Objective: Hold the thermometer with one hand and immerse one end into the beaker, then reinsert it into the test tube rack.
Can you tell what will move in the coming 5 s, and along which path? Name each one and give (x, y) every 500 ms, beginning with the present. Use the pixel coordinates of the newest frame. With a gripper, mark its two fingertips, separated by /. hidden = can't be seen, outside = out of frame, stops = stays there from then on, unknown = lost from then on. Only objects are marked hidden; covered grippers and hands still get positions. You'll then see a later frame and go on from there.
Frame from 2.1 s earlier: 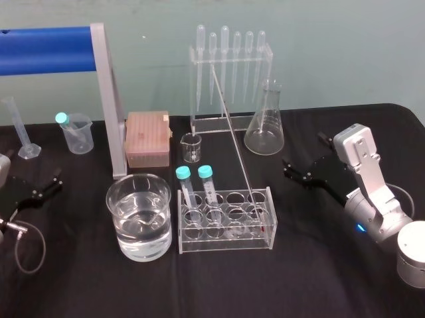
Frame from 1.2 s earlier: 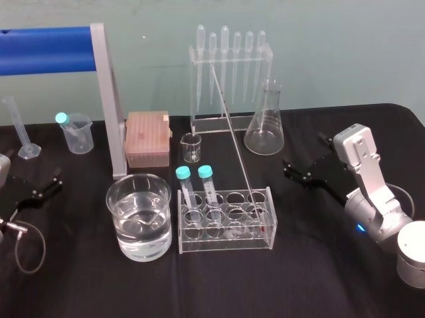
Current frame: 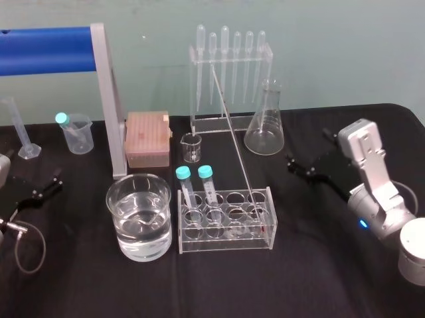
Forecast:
robot's right gripper: (287, 151)/(322, 132) (295, 95)/(334, 83) (245, 66)/(283, 52) (211, 87)/(245, 75) (202, 99)/(236, 88) (201, 108)/(233, 98) (198, 110)/(231, 100) (199, 110)/(231, 100) (203, 108)/(226, 101) (213, 106)/(220, 104) (216, 106)/(219, 105)

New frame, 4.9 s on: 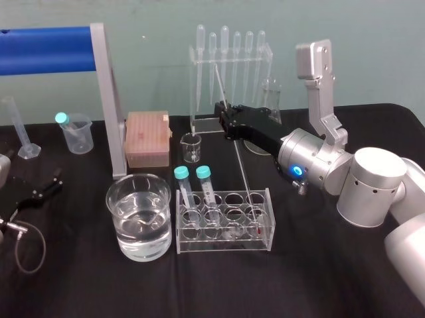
glass thermometer with red tip: (237, 149) (237, 145) (237, 123) (217, 82) (188, 63) (149, 84) (118, 104) (119, 119) (119, 134) (120, 137) (120, 138)
robot's right gripper: (216, 106)/(219, 105) (217, 105)/(219, 104) (220, 80)/(222, 79) (214, 15)/(217, 14) outside (101, 16)/(103, 14) (90, 61)/(92, 59) (92, 89)/(93, 87) (92, 100)/(94, 98) stops

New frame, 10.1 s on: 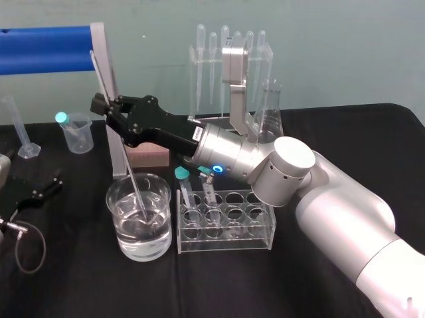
glass thermometer with red tip: (120, 138) (120, 138) (120, 138) (120, 138) (120, 138) (120, 138) (120, 138) (119, 95) (158, 42) (248, 53) (278, 88)
robot's right gripper: (92, 102)/(94, 100) (92, 102)/(94, 100) (92, 102)/(94, 100) (92, 102)/(94, 100) (92, 102)/(94, 100) (92, 102)/(94, 100) (92, 102)/(94, 100) (97, 59)/(99, 57) outside outside (273, 45)/(275, 44)

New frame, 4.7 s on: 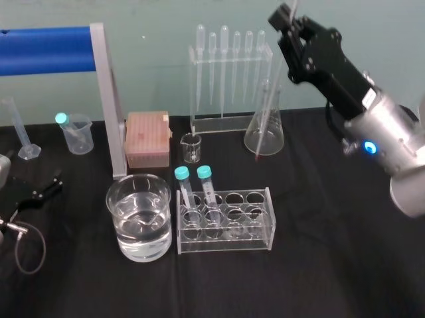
glass thermometer with red tip: (279, 67) (278, 103) (269, 119) (262, 135) (258, 143) (257, 148) (255, 148) (249, 148) (243, 148) (240, 148) (240, 148)
robot's right gripper: (274, 10)/(277, 8) (269, 59)/(271, 57) (260, 76)/(262, 74) (252, 95)/(254, 93) (246, 103)/(248, 102) (245, 109)/(247, 107) (245, 109)/(247, 107) (241, 109)/(248, 103) (234, 113)/(252, 98) (232, 116)/(255, 96) (262, 104)/(293, 90)

